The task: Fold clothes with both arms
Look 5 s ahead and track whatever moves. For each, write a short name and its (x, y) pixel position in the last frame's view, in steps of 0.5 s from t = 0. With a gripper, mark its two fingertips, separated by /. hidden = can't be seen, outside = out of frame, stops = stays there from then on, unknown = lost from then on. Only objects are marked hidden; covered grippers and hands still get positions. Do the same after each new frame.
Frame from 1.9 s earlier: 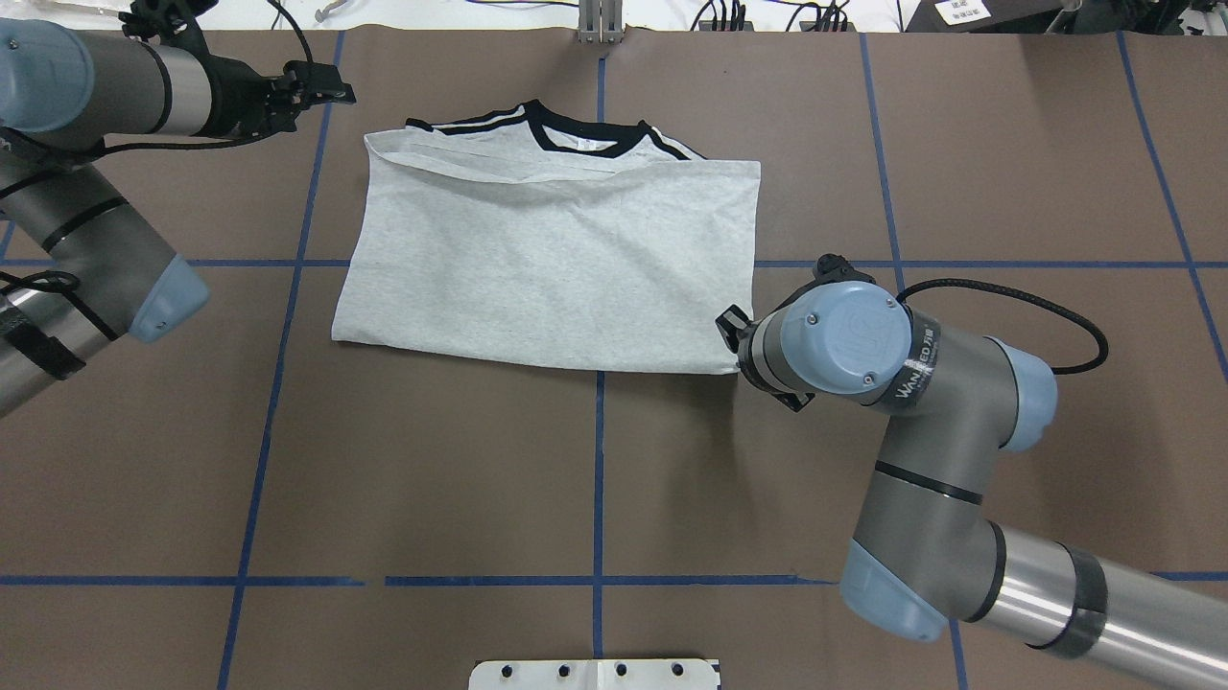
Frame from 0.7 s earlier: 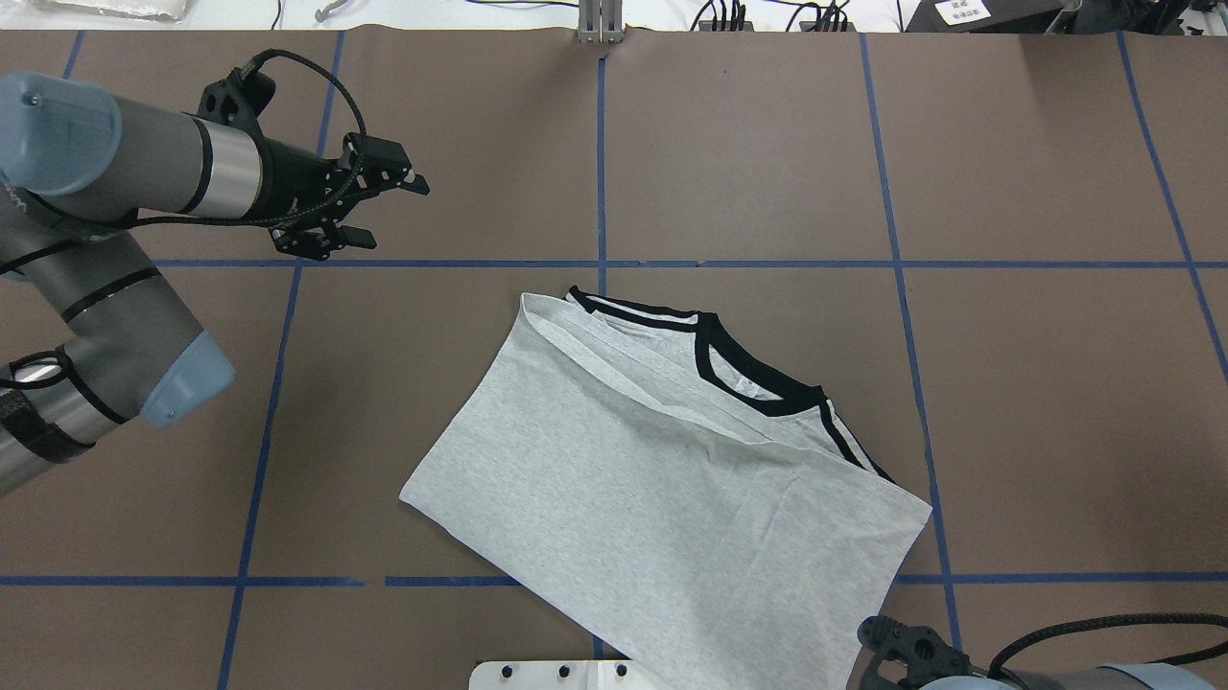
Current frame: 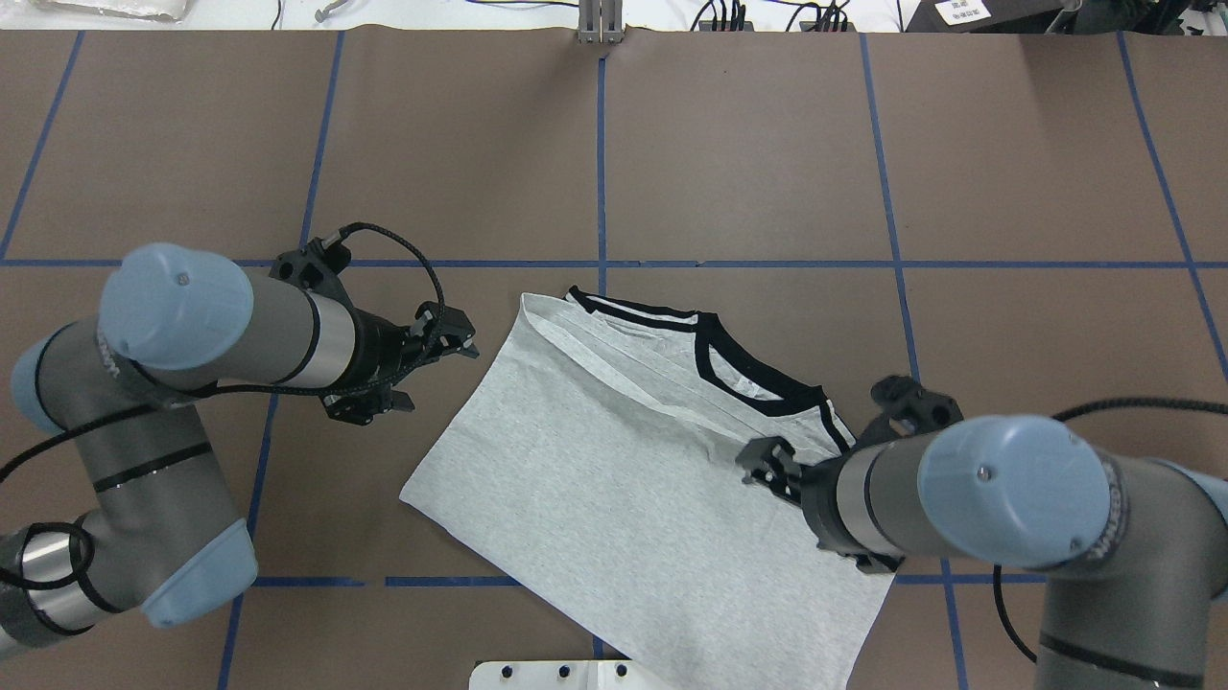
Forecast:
gray T-shirt with black trim: (681, 495) (681, 495) (681, 495) (681, 495) (681, 495) (668, 483) (631, 435) (595, 361) (585, 341) stops
robot's left gripper: (412, 396)/(472, 348) (405, 450)/(459, 404) (394, 482)/(446, 441) (398, 503)/(446, 467) (414, 496)/(436, 479) (417, 455)/(418, 454) (428, 301)/(430, 300) (470, 148)/(473, 146) (462, 134)/(505, 104) (412, 162)/(457, 130) (403, 165)/(447, 134)
robot's right gripper: (752, 490)/(822, 549) (733, 359)/(793, 421) (729, 348)/(789, 410) (715, 344)/(775, 407) (701, 339)/(761, 403) (695, 336)/(755, 401) (694, 336)/(754, 401) (695, 336)/(754, 400) (691, 338)/(750, 401) (670, 371)/(728, 427) (671, 412)/(727, 465)

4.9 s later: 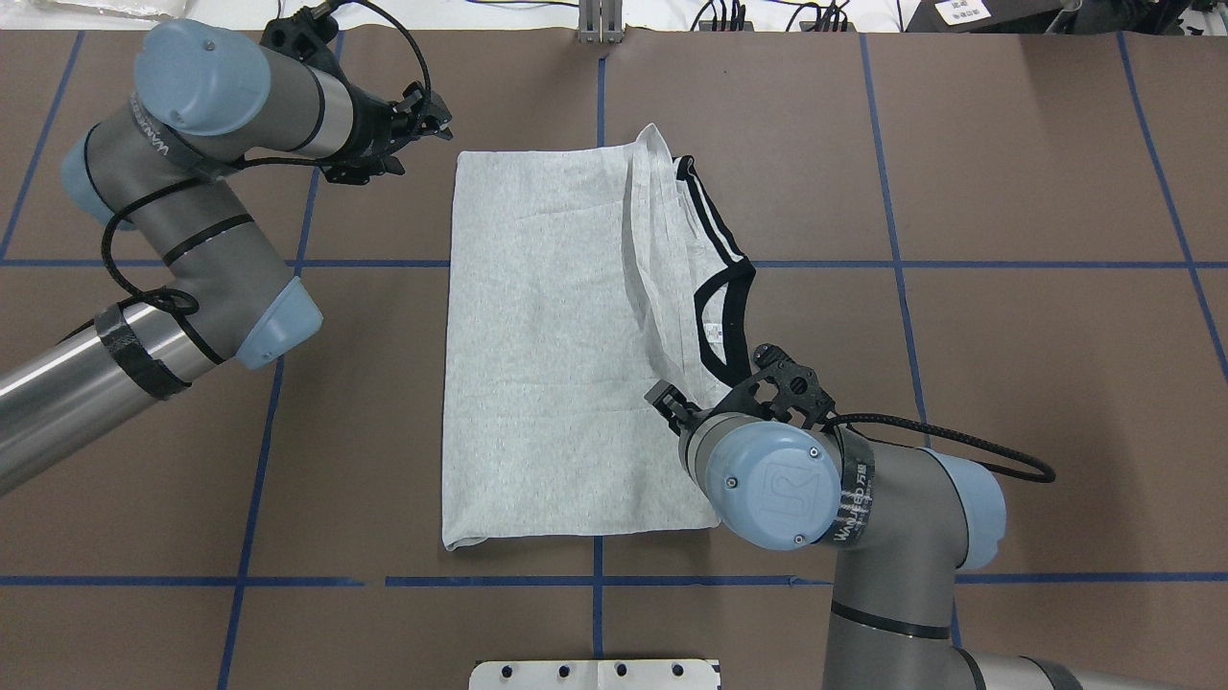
robot's right gripper: (669, 408)/(725, 462) (677, 434)/(732, 484) (682, 452)/(725, 491) (678, 460)/(716, 496) (678, 464)/(714, 498) (693, 479)/(701, 487) (694, 483)/(696, 485) (687, 474)/(711, 496) (685, 470)/(723, 505) (694, 483)/(709, 496) (692, 486)/(698, 492)

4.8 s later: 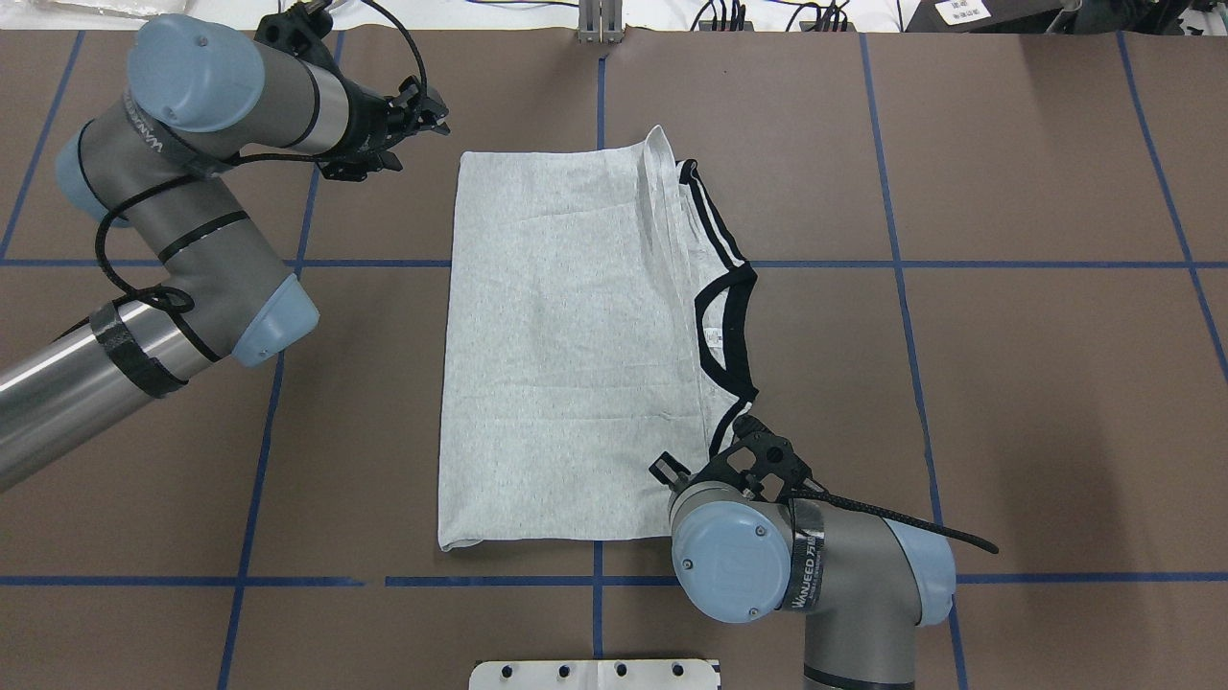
gray T-shirt with black trim: (587, 345) (592, 350) (596, 355) (599, 360) (601, 363) (601, 366) (601, 371) (606, 413) (608, 416) (606, 357) (609, 338)
robot's left gripper: (400, 161)/(444, 129) (397, 167)/(440, 133) (410, 292)/(451, 251) (438, 469)/(478, 426) (449, 570)/(487, 527) (464, 576)/(487, 551) (481, 562)/(483, 561) (482, 583)/(484, 581) (477, 559)/(478, 557) (481, 389)/(483, 387) (476, 291)/(477, 290)
robot's right gripper: (693, 487)/(699, 492) (692, 481)/(698, 487) (697, 481)/(702, 486) (713, 485)/(719, 490) (714, 490)/(719, 496) (710, 497)/(716, 502) (705, 502)/(710, 507) (703, 556)/(709, 561) (702, 551)/(708, 557) (695, 404)/(700, 410) (701, 315)/(706, 321)

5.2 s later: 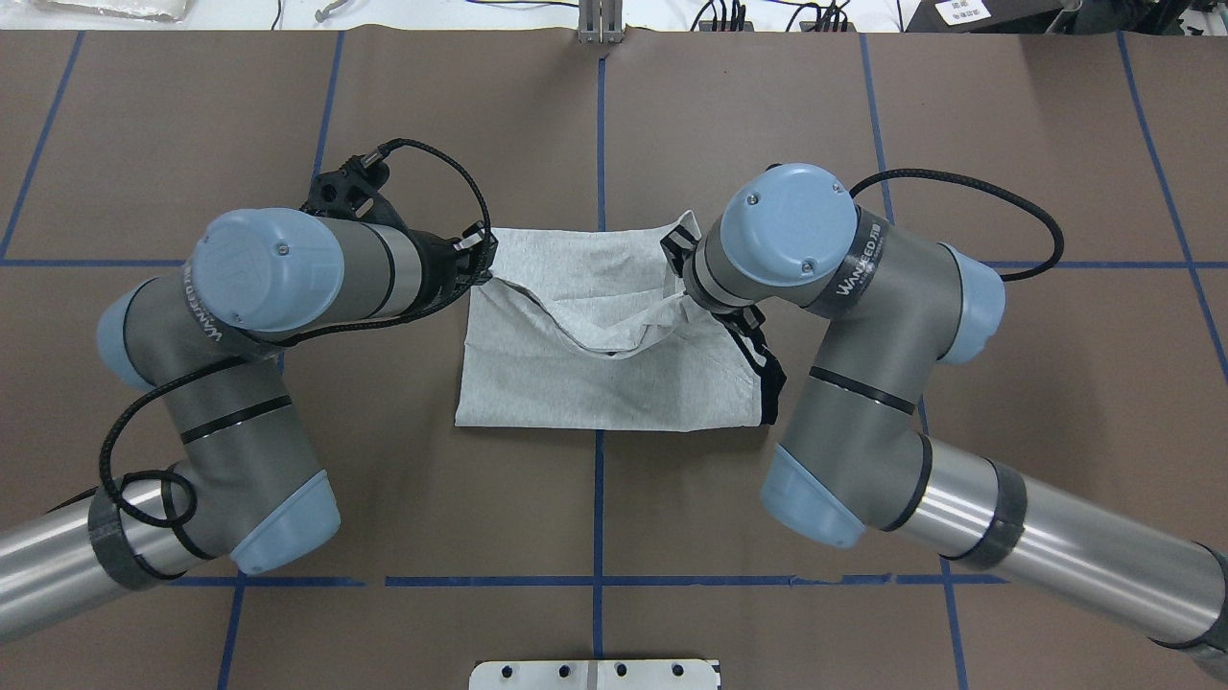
robot's left gripper: (484, 272)/(486, 271) (463, 197)/(478, 184) (424, 177)/(466, 147) (366, 181)/(416, 169) (207, 161)/(258, 176) (25, 146)/(87, 173) outside outside outside stops
robot's right gripper: (692, 290)/(697, 295) (685, 213)/(702, 228) (722, 136)/(778, 174) (810, 146)/(872, 172) (1007, 159)/(1076, 164) (1215, 164)/outside outside outside outside outside outside

